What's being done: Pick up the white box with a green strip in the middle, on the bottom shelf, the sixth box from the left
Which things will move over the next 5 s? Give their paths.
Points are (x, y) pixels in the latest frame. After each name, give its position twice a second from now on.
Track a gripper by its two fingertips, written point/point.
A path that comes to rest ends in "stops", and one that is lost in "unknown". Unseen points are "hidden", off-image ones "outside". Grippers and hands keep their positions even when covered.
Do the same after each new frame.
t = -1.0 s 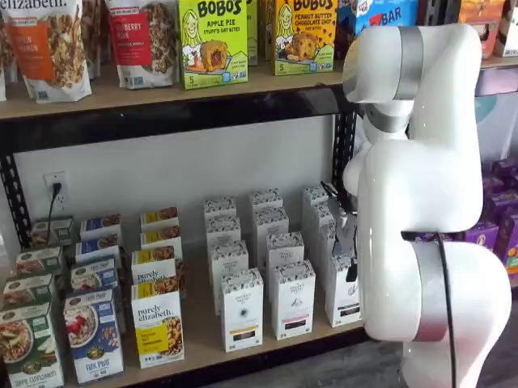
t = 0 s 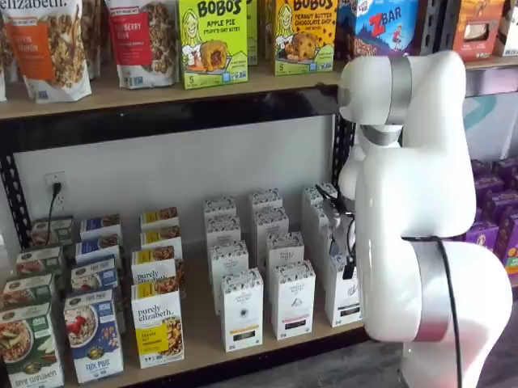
white box with green strip: (346, 290) (346, 290) (346, 290) (346, 290) (346, 290) (346, 291) (348, 295) (349, 302) (350, 310) (351, 318) (352, 316)
robot gripper: (346, 279)/(340, 260) (347, 281)/(341, 263) (349, 285)/(342, 267) (348, 286)/(343, 271) (348, 286)/(343, 274) (348, 286)/(344, 275) (349, 288)/(344, 277) (350, 293)/(346, 282) (352, 301)/(347, 289) (353, 309)/(348, 297) (353, 306)/(348, 294)

